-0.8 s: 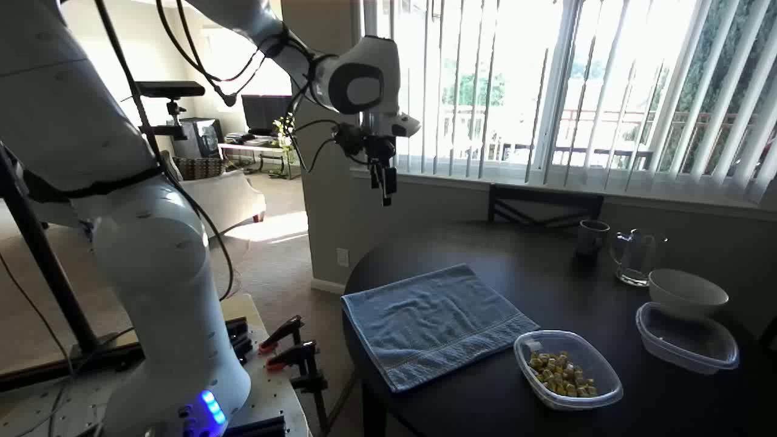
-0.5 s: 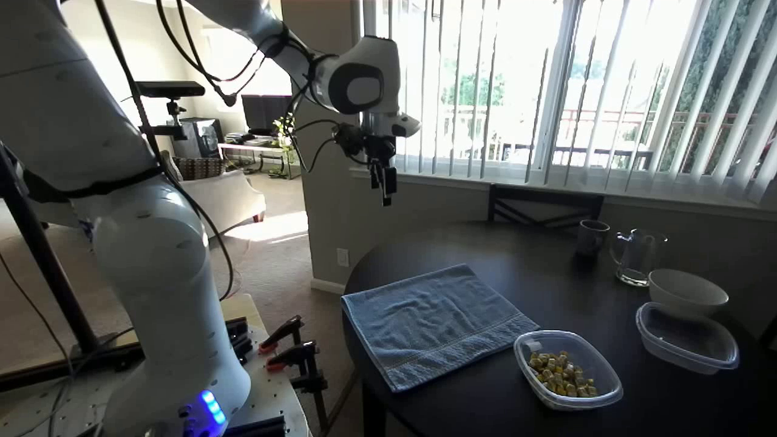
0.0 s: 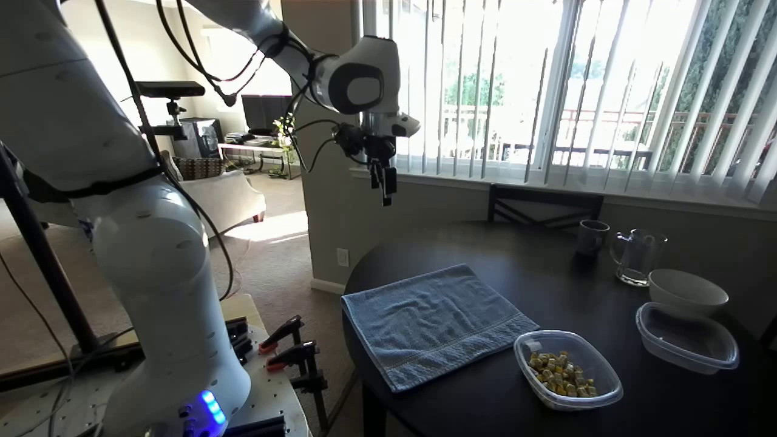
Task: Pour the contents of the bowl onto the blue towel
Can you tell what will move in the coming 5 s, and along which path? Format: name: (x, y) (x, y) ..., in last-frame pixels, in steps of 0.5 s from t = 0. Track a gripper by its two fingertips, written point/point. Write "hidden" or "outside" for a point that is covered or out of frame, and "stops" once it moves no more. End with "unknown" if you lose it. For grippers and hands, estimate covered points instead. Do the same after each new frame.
gripper: (386, 205)/(375, 190) (415, 216)/(402, 201) (457, 254)/(444, 234) (493, 279)/(476, 261) (527, 297)/(506, 276) (551, 296)/(525, 272) (551, 296)/(525, 271) (561, 307)/(535, 282) (564, 332)/(540, 304) (559, 344)/(536, 316) (554, 358)/(536, 333)

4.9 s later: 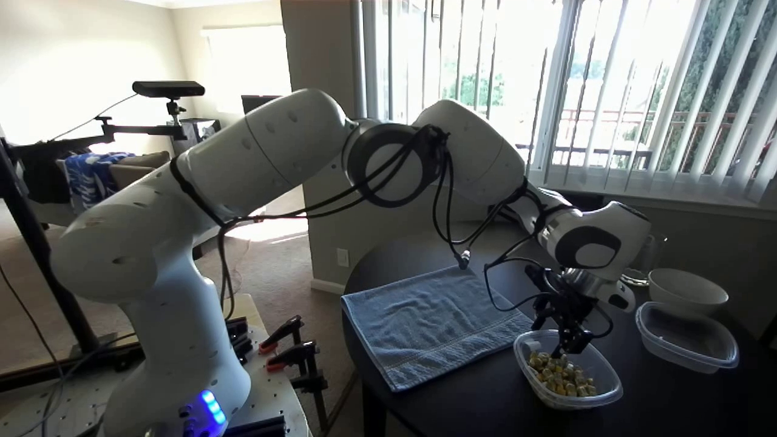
clear plastic bowl: (567, 370) (565, 367) (563, 358) (561, 347) (555, 314) (549, 283) (538, 271) (510, 273) (482, 277) (463, 271) (449, 269)
gold wrapped candies: (561, 375) (560, 372) (558, 364) (557, 353) (552, 319) (547, 288) (536, 277) (512, 281) (487, 290) (464, 283) (459, 290)
gripper: (554, 358)/(535, 332) (554, 348)/(545, 336) (554, 338)/(552, 336) (541, 321)/(539, 320) (535, 291)/(534, 289) (533, 254)/(532, 252) (527, 241)/(526, 239) (499, 248)/(498, 246) (473, 246)/(472, 244) (455, 242)/(455, 240) (454, 245)/(453, 243)

